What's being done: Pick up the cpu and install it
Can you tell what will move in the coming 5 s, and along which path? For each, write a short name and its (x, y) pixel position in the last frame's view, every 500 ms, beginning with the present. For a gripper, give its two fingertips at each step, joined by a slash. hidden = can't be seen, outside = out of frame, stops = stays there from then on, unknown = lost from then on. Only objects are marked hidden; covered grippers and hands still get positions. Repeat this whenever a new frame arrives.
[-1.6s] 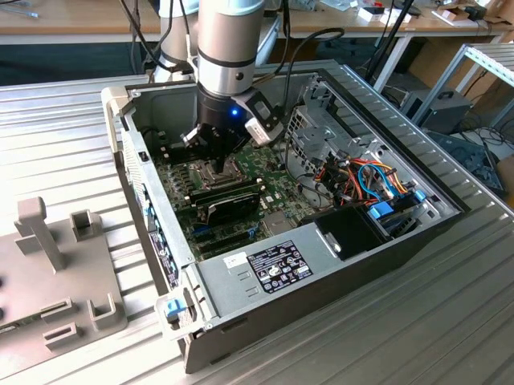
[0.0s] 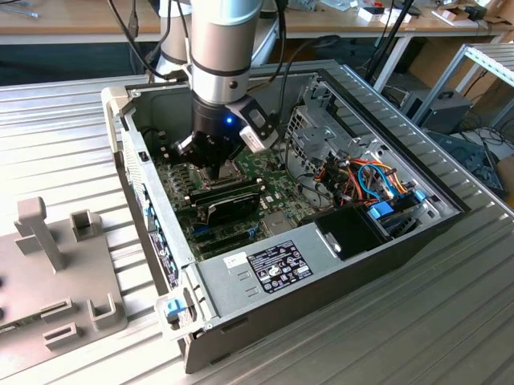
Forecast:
gripper: (214, 174)/(214, 174) (213, 177)/(213, 177) (210, 179)/(210, 180) (210, 180)/(209, 180) (209, 180)/(209, 180) (209, 180)/(209, 181) (209, 181)/(209, 181) (209, 181)/(209, 181) (208, 182)/(208, 182) stops

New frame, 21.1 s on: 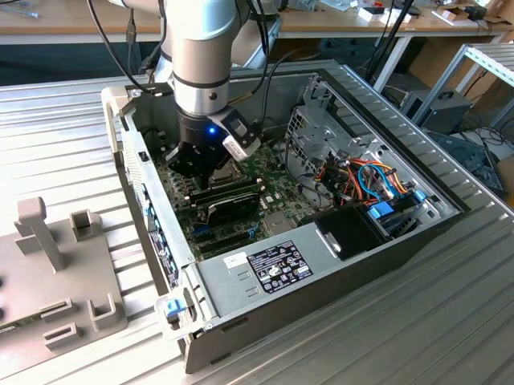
gripper: (204, 184)/(204, 184) (205, 185)/(205, 185) (205, 185)/(205, 185) (205, 185)/(205, 185) (205, 184)/(205, 184) (205, 183)/(204, 183) (205, 183)/(204, 183) (204, 183)/(204, 183) (204, 180)/(204, 180) (205, 175)/(205, 175) (205, 172)/(205, 172)

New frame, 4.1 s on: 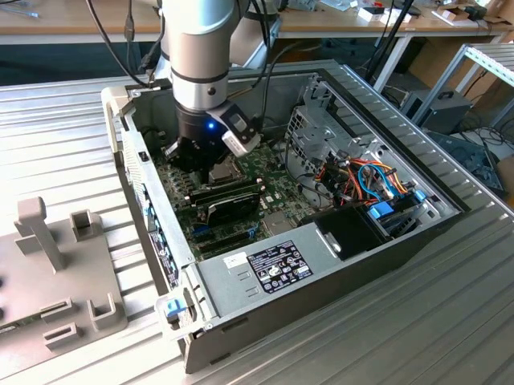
gripper: (205, 179)/(204, 179) (205, 175)/(205, 175) (205, 171)/(205, 171) (206, 166)/(206, 166) (208, 165)/(207, 165) (210, 164)/(210, 164) (220, 161)/(219, 161) (223, 163)/(223, 164) (223, 164)/(223, 164) (219, 169)/(219, 169) (216, 173)/(216, 173)

